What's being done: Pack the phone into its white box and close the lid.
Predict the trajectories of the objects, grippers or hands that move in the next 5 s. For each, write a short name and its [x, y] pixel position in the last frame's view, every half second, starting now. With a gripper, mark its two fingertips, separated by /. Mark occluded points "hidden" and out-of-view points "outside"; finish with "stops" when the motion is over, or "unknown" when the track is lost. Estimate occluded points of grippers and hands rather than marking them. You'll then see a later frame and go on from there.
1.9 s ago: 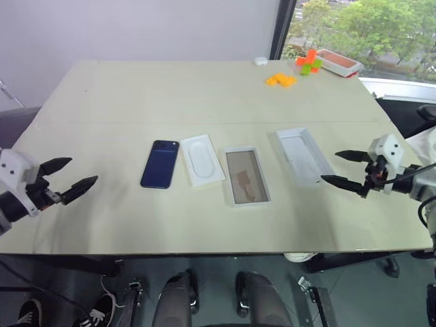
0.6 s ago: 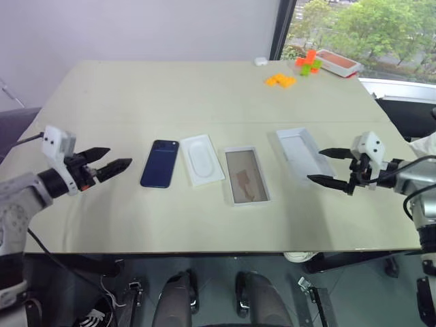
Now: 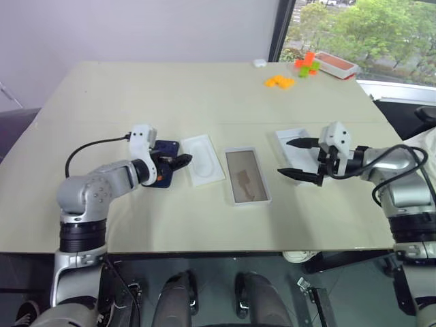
white insert tray: [202, 160] [202, 160] [206, 159] [209, 158] [211, 158] [216, 150] [221, 145] [242, 157] [245, 163] [246, 166] [252, 169]
white box base with brown interior: [247, 176] [247, 176] [249, 176] [250, 176] [252, 176] [252, 176] [252, 176] [253, 176] stops
left gripper: [174, 159]/[193, 157] [190, 162]/[204, 158] [195, 163]/[205, 160] [199, 164]/[206, 161] [202, 166]/[205, 163] [206, 157]/[209, 155] [210, 149]/[213, 148] [230, 162]/[232, 160] [235, 169]/[238, 167] [236, 171]/[239, 169] [227, 161]/[233, 162]
right gripper: [285, 143]/[277, 170] [285, 142]/[276, 169] [285, 141]/[275, 168] [284, 140]/[274, 167] [284, 139]/[274, 166] [283, 150]/[276, 177] [281, 156]/[276, 183] [282, 155]/[275, 181] [283, 154]/[276, 180] stops

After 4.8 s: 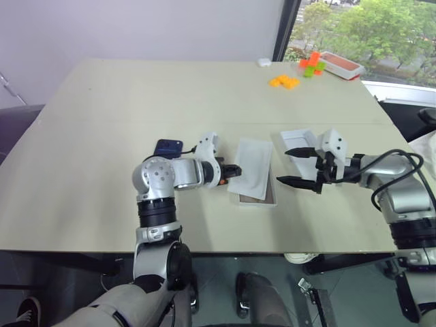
white insert tray: [251, 168] [254, 171] [256, 173] [257, 175] [257, 178] [254, 181] stops
left gripper: [238, 172]/[242, 170] [209, 145]/[221, 149] [178, 125]/[196, 136] [157, 122]/[174, 139] [151, 123]/[169, 140] [148, 119]/[168, 133] [147, 118]/[168, 132] [148, 119]/[168, 134] [148, 124]/[167, 140] [139, 134]/[157, 146] [132, 145]/[146, 146]
right gripper: [284, 153]/[276, 178] [279, 150]/[270, 175] [265, 158]/[260, 174] [251, 180]/[250, 182] [249, 195]/[249, 197] [249, 182]/[248, 184] [252, 167]/[252, 169] [246, 178]/[245, 180] [243, 169]/[243, 171] [234, 151]/[234, 152] [215, 148]/[214, 150]

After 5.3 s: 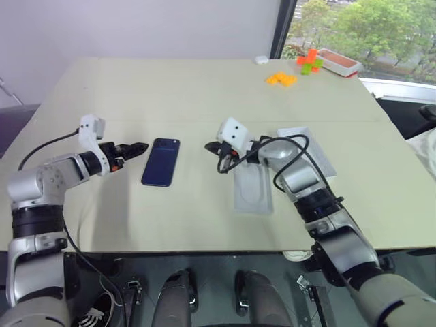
dark blue phone: [162, 163] [160, 162] [170, 164] [178, 166] [184, 168] [188, 168] [189, 168] [187, 168] stops
left gripper: [139, 148]/[149, 145] [144, 155]/[157, 147] [155, 162]/[166, 155] [164, 166]/[174, 158] [170, 169]/[179, 160] [174, 171]/[182, 160] [176, 172]/[186, 161] [173, 170]/[185, 159] [173, 170]/[185, 158] [174, 168]/[186, 157] [176, 174]/[189, 165]
right gripper: [205, 145]/[204, 147] [192, 158]/[191, 160] [191, 155]/[190, 157] [195, 161]/[194, 164] [197, 163]/[196, 165] [200, 161]/[199, 163] [201, 161]/[200, 163] [200, 164]/[199, 166] stops

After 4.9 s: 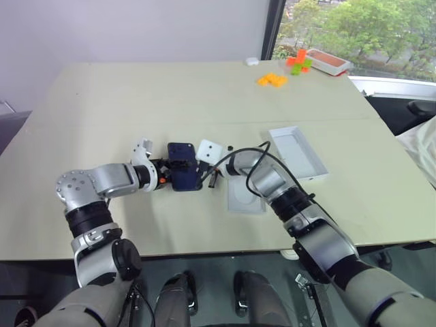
dark blue phone: [184, 167] [186, 169] [185, 170] [185, 170] [187, 169] [189, 168] [191, 167] [188, 166] [186, 166] [183, 162] [180, 158]
left gripper: [176, 174]/[190, 165] [173, 176]/[185, 166] [174, 178]/[184, 174] [168, 175]/[175, 169] [172, 174]/[179, 167] [176, 173]/[184, 165] [180, 171]/[187, 163] [181, 172]/[189, 164] [182, 173]/[191, 166] [181, 172]/[187, 167] [179, 171]/[183, 167]
right gripper: [198, 166]/[198, 168] [199, 166]/[198, 168] [198, 166]/[198, 168] [198, 166]/[198, 168] [201, 166]/[200, 168] [203, 165]/[202, 167] [204, 165]/[203, 167] [202, 166]/[201, 169] [200, 168]/[199, 170] [202, 160]/[201, 162] [204, 150]/[204, 152]

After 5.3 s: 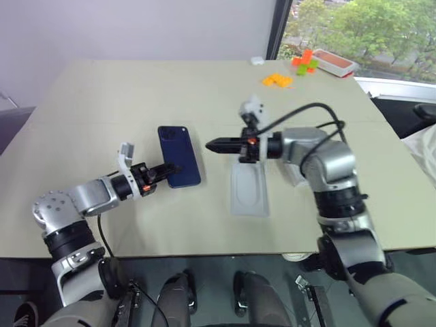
dark blue phone: [178, 156] [204, 160] [228, 168] [253, 175] [255, 180] stops
white insert tray: [249, 185] [252, 185] [253, 185] [254, 185] stops
white box base with brown interior: [249, 187] [252, 186] [253, 186] [254, 186] stops
white box lid: [302, 155] [304, 156] [305, 156] [306, 157] [307, 157] [309, 157] [308, 156] [306, 155] [306, 155] [303, 152] [286, 134]
left gripper: [178, 171]/[181, 168] [202, 172]/[206, 169] [224, 179]/[229, 175] [247, 185]/[251, 182] [219, 168]/[230, 171] [187, 144]/[206, 157] [186, 146]/[202, 165] [184, 147]/[200, 167] stops
right gripper: [206, 144]/[206, 146] [233, 157]/[232, 167] [250, 157]/[248, 177] [268, 158]/[264, 188] [263, 154]/[258, 181] [258, 148]/[251, 172] [281, 143]/[267, 161] [299, 143]/[280, 154] [295, 150]/[278, 160] [290, 149]/[277, 157] [275, 131]/[266, 136]

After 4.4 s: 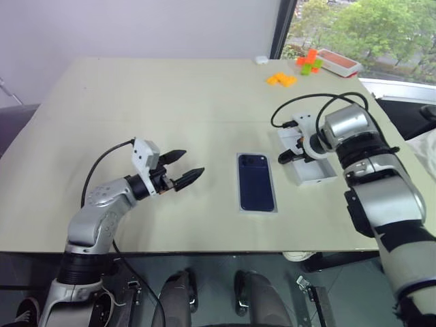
white box lid: [306, 155] [289, 137] [272, 119] [243, 115] [219, 139] [223, 160] [226, 167] [225, 174] [232, 174] [242, 177] [249, 181]
left gripper: [187, 151]/[205, 168] [185, 150]/[204, 167] [183, 149]/[202, 165] [177, 145]/[196, 159] [173, 142]/[192, 154] [183, 151]/[200, 163] [206, 160]/[208, 162] [217, 164]/[218, 166] [225, 160]/[227, 162] [219, 159]/[220, 161] [206, 158]/[207, 160]
right gripper: [293, 152]/[279, 161] [278, 135]/[268, 140] [263, 118]/[258, 119] [240, 114]/[235, 112] [220, 134]/[216, 130] [221, 155]/[218, 152] [224, 161]/[221, 158] [228, 171]/[222, 155] [259, 141]/[251, 133] [259, 146]/[256, 147] [262, 156]/[260, 160]

